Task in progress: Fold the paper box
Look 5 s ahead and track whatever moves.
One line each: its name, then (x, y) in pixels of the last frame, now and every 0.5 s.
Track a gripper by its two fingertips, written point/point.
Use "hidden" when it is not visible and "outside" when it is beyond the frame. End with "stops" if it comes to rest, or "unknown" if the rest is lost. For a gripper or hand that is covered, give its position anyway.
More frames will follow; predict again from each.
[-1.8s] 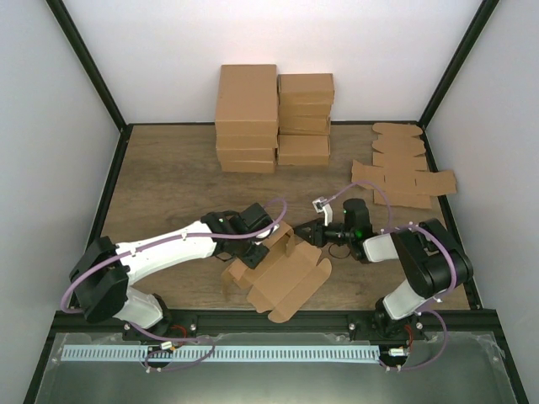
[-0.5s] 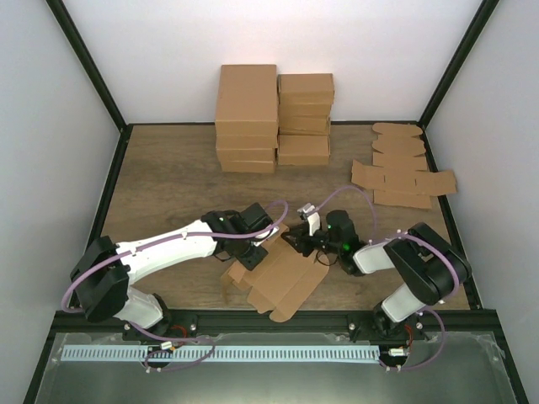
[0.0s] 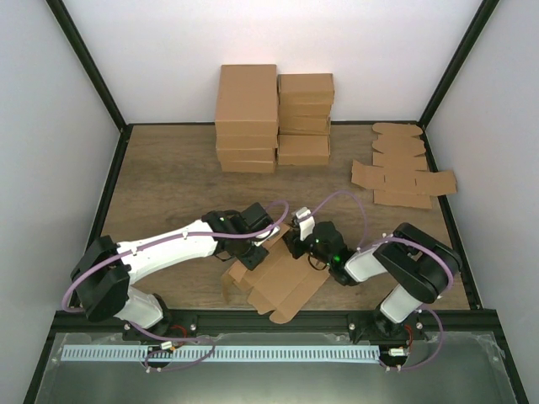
brown cardboard box with flaps: (276, 272) (276, 272) (275, 270) (275, 270) (275, 270) (274, 269) (274, 267) (273, 249) (276, 225) (283, 219) (289, 214)
robot's left gripper: (251, 249)/(262, 260) (252, 249)/(262, 260) (252, 248)/(262, 259) (251, 248)/(262, 258) (251, 248)/(262, 258) (252, 249)/(263, 260) (249, 244)/(269, 261) (238, 191)/(269, 209) (214, 189)/(241, 204) (214, 228)/(235, 234) (246, 242)/(265, 246)
robot's right gripper: (279, 231)/(286, 226) (281, 229)/(288, 224) (285, 228)/(287, 226) (284, 229)/(295, 224) (285, 233)/(294, 228) (286, 230)/(290, 228) (287, 231)/(289, 230) (294, 222)/(296, 222) (306, 208)/(307, 209) (307, 213)/(308, 214) (310, 209)/(310, 209)

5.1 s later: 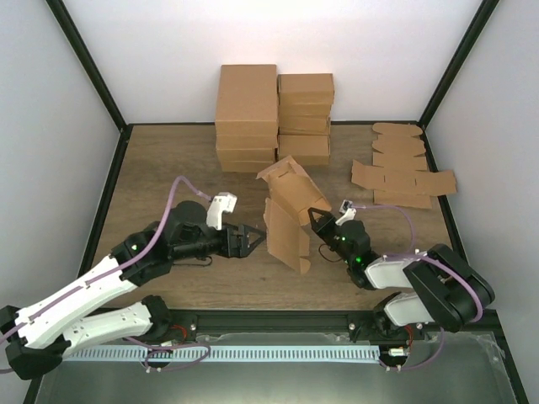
brown cardboard box with flaps: (291, 213) (287, 216) (286, 218) (285, 220) (281, 223) (277, 225) (272, 226) (266, 230) (263, 233) (265, 233) (267, 234)
robot's left gripper: (246, 232)/(266, 235) (250, 218)/(270, 220) (257, 218)/(266, 219) (256, 219)/(264, 220) (257, 224)/(257, 224) (255, 217)/(255, 217) (252, 220)/(252, 220) (244, 220)/(244, 220) (241, 227)/(241, 227) (247, 226)/(247, 226) (247, 227)/(249, 227)
robot's right gripper: (310, 209)/(311, 210) (308, 212)/(308, 212) (307, 212)/(308, 213) (306, 213)/(307, 214) (303, 218)/(303, 219) (287, 228)/(296, 235) (271, 252)/(288, 260) (293, 253)/(310, 260) (302, 243)/(319, 248) (297, 218)/(314, 221) (292, 201)/(307, 201)

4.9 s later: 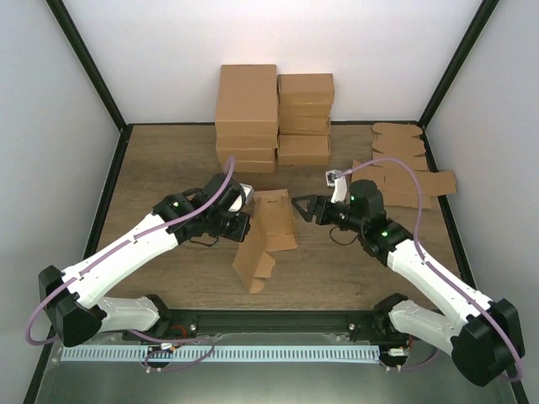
robot's left gripper: (247, 227)/(249, 227) (247, 225)/(255, 227) (253, 222)/(261, 224) (246, 217)/(258, 221) (230, 207)/(240, 207) (247, 216)/(255, 214) (251, 213)/(259, 211) (253, 220)/(261, 218) stops
robot's right gripper: (293, 200)/(309, 200) (290, 205)/(301, 205) (290, 202)/(301, 202) (289, 205)/(301, 205) (290, 209)/(301, 209) (290, 209)/(302, 209) (290, 210)/(301, 210) (289, 212)/(300, 211) (290, 214)/(301, 213) (297, 209)/(309, 208) (294, 177)/(309, 173)

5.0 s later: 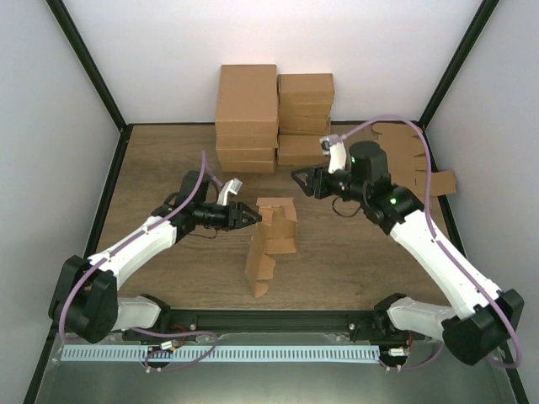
robot's left gripper: (254, 220)/(261, 218) (253, 219)/(261, 217) (254, 218)/(261, 217) (254, 218)/(261, 217) (254, 218)/(261, 217) (254, 219)/(262, 217) (254, 218)/(261, 217) (249, 213)/(258, 212) (237, 209)/(248, 209) (235, 216)/(246, 217) (231, 215)/(243, 217)
robot's right gripper: (293, 173)/(308, 170) (264, 190)/(276, 179) (272, 213)/(281, 199) (272, 219)/(282, 203) (275, 221)/(285, 206) (275, 220)/(283, 207) (274, 216)/(281, 206) (274, 210)/(281, 202) (282, 210)/(288, 205) (296, 232)/(300, 230) (296, 237)/(302, 234)

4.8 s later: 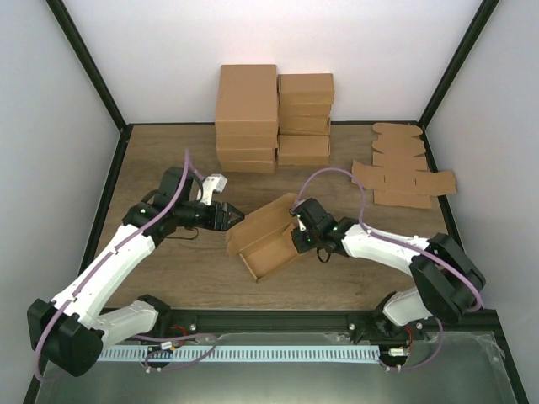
robot's right gripper: (296, 236)/(301, 234) (295, 238)/(302, 235) (294, 240)/(303, 237) (295, 243)/(304, 240) (298, 248)/(307, 245) (301, 249)/(310, 246) (304, 244)/(307, 243) (303, 245)/(311, 243) (293, 243)/(307, 239) (299, 242)/(309, 239) (298, 239)/(309, 236)

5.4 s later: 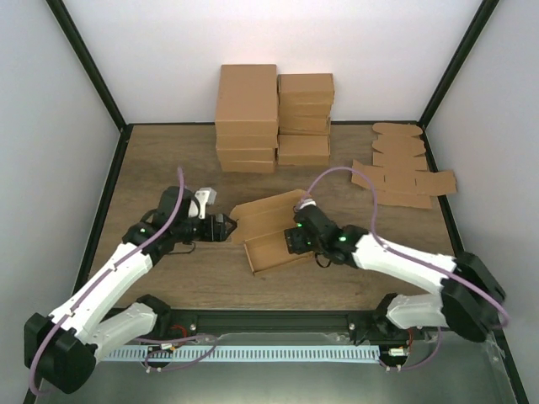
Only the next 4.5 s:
robot's left gripper: (219, 224)/(236, 225) (222, 231)/(238, 229) (227, 228)/(236, 228) (233, 223)/(235, 223) (238, 214)/(240, 214) (235, 209)/(245, 210) (229, 210)/(246, 213) (226, 210)/(245, 213) (230, 212)/(246, 214) (238, 215)/(241, 216)
robot's right gripper: (286, 235)/(310, 228) (298, 208)/(324, 201) (293, 207)/(315, 199) (296, 211)/(310, 207) (299, 219)/(311, 216) (302, 213)/(320, 209) (307, 211)/(323, 207) (301, 207)/(327, 201) (296, 207)/(316, 201) (302, 209)/(308, 207)

